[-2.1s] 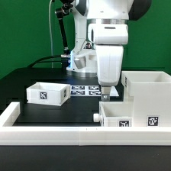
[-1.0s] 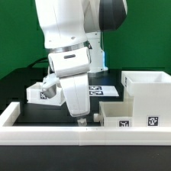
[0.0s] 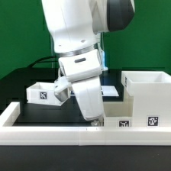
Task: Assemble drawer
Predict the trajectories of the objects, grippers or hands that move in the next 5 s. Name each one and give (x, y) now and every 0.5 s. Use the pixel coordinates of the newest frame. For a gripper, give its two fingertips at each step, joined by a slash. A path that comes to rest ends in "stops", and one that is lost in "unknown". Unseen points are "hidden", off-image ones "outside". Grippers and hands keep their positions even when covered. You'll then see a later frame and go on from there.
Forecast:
white drawer with knob: (119, 117) (138, 117) (143, 117) stops
gripper: (95, 126)/(91, 113) (114, 125)/(107, 113) (122, 126)/(116, 113) (93, 114)/(91, 103) (73, 89)/(75, 82) (70, 87)/(75, 80) (58, 87)/(72, 80) (44, 80)/(65, 75) (44, 80)/(68, 76) (49, 82)/(73, 80) (53, 82)/(76, 81)

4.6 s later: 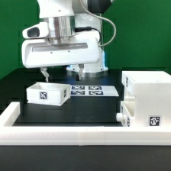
white drawer with knob: (49, 94) (49, 94) (49, 94) (49, 94) (49, 94) (51, 94) (55, 93) (61, 91) (69, 87) (75, 87) (81, 87)
gripper: (51, 82)/(75, 80) (53, 82)/(77, 81) (55, 89)/(77, 88) (57, 96)/(79, 95) (58, 97)/(79, 96) (67, 97)/(70, 97) (69, 96)/(70, 96) (81, 88)/(83, 88) (88, 84)/(90, 84) (88, 85)/(89, 84) (87, 84)/(88, 83)

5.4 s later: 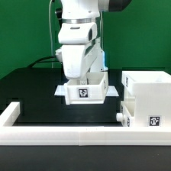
white drawer with knob: (87, 88) (87, 88) (90, 89) (93, 90) (94, 91) (98, 93) (101, 94) (104, 96) (106, 99) (109, 100) (110, 100)
gripper: (85, 85)/(85, 84) (82, 85)/(83, 85) (78, 87)/(78, 86) (81, 87)/(81, 87) (84, 87)/(84, 86) (85, 89)/(85, 88) (87, 92)/(87, 91) (92, 94)/(91, 94) (95, 96)/(94, 95) (97, 97)/(97, 96) (99, 97)/(99, 97)

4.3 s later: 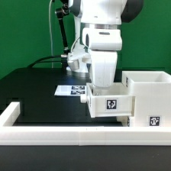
white drawer with knob: (108, 100) (109, 100) (111, 100) (112, 100) (118, 101) (118, 101) (118, 101) (118, 101) (118, 101) (119, 101) (122, 101)
gripper: (96, 97)/(95, 96) (99, 97)/(99, 97) (100, 97)/(99, 97) (100, 97)/(100, 96) (105, 98)/(105, 97) (106, 98)/(105, 95) (104, 83)/(100, 76) (87, 77)/(83, 71) (80, 92)/(76, 83) (93, 102)/(87, 92) (98, 105)/(91, 94)

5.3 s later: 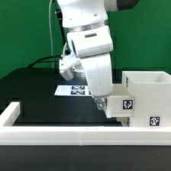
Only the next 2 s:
white drawer with knob: (123, 100) (131, 100) (138, 100) (143, 100) (146, 100)
gripper: (101, 107)/(96, 95) (115, 106)/(110, 94) (117, 106)/(111, 94) (123, 107)/(117, 95) (125, 105)/(119, 92)

